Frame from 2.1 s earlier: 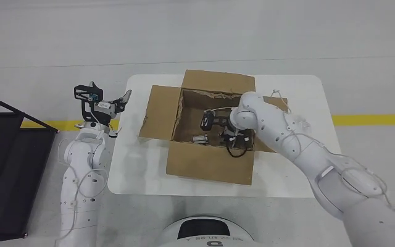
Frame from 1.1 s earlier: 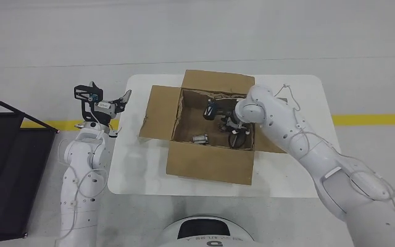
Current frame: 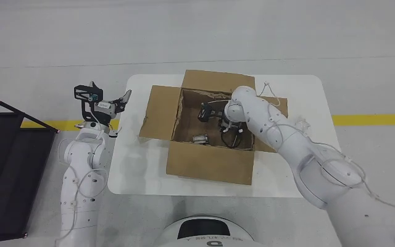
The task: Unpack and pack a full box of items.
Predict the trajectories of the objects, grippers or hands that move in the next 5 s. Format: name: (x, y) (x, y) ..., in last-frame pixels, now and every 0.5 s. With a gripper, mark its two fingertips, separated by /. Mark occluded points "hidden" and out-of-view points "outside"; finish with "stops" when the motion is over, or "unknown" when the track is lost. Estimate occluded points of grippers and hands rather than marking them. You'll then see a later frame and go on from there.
small metal fitting: (223, 127) (223, 117) (264, 104) (290, 115) (295, 138) (290, 156) (291, 154) (293, 152) stops
plastic water bottle: (298, 135) (298, 135) (298, 135) (298, 135) (298, 135) (300, 134) (306, 132) (311, 130) (315, 128) stops
robot's right gripper: (221, 129)/(223, 125) (216, 114)/(217, 109) (258, 108)/(263, 102) (266, 111)/(271, 106) (300, 152)/(304, 147) (281, 157)/(284, 152) (291, 149)/(295, 146) (291, 150)/(295, 147) (288, 152)/(294, 146) (293, 147)/(304, 138) (306, 132)/(328, 112)

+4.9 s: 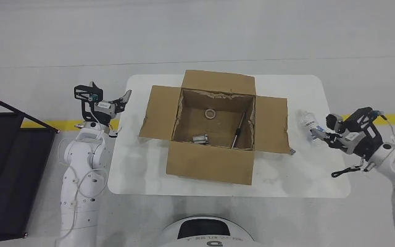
robot's right gripper: (309, 132)/(328, 117) (296, 137)/(320, 108) (262, 135)/(281, 100) (233, 128)/(250, 98) (229, 145)/(242, 115) (218, 140)/(232, 117) (212, 128)/(240, 117) (214, 131)/(241, 126) (215, 135)/(238, 131) (215, 130)/(238, 125) (218, 136)/(246, 131)

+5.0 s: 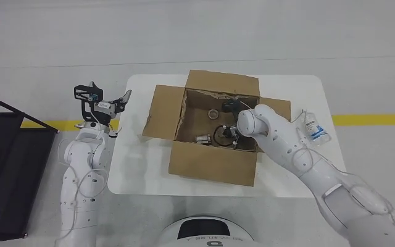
metal rod with black collar: (240, 130) (231, 128) (231, 128) (230, 127) (229, 126) (227, 125) stops
small ring: (213, 114) (209, 114) (207, 114) (206, 114) (204, 114) stops
robot's right gripper: (218, 136)/(246, 131) (226, 133)/(234, 131) (225, 128)/(228, 128) (228, 128)/(228, 128) (222, 128)/(231, 127) (225, 128)/(229, 127) (224, 122)/(224, 122) (223, 124)/(228, 123) (212, 123)/(243, 118) (215, 121)/(232, 120) (220, 122)/(230, 122)

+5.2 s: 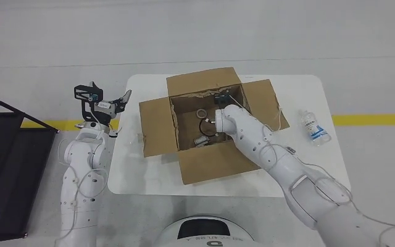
metal rod with black collar: (226, 123) (225, 122) (239, 117) (258, 117) (278, 127) (288, 138) (289, 146) (289, 150) (294, 152) stops
robot's right gripper: (223, 123)/(228, 122) (222, 120)/(223, 120) (231, 108)/(232, 108) (263, 117)/(264, 117) (273, 122)/(274, 121) (287, 140)/(288, 140) (282, 138)/(282, 138) (301, 149)/(302, 149) (300, 149)/(300, 149) (297, 148)/(298, 148) (296, 146)/(297, 146)

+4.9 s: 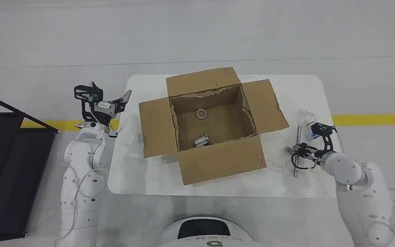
robot's right gripper: (296, 146)/(296, 146) (292, 145)/(298, 146) (299, 142)/(306, 143) (290, 147)/(297, 141) (290, 145)/(297, 130) (249, 140)/(263, 124) (218, 147)/(240, 125) (196, 135)/(211, 126) (199, 138)/(205, 134) (201, 137)/(207, 134) (203, 131)/(203, 131)

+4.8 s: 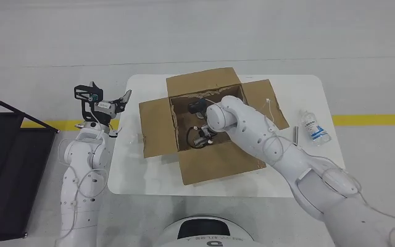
flanged metal cylinder: (202, 141) (208, 125) (230, 115) (266, 128) (276, 144) (292, 150) (303, 154) (306, 154) stops
robot's right gripper: (204, 135)/(205, 135) (203, 122)/(203, 122) (238, 113)/(238, 113) (275, 129)/(275, 129) (283, 144)/(283, 143) (308, 157)/(308, 157) (312, 157)/(312, 157) (312, 156)/(312, 156) (314, 155)/(312, 159) (337, 152)/(332, 156) (289, 141)/(293, 139)

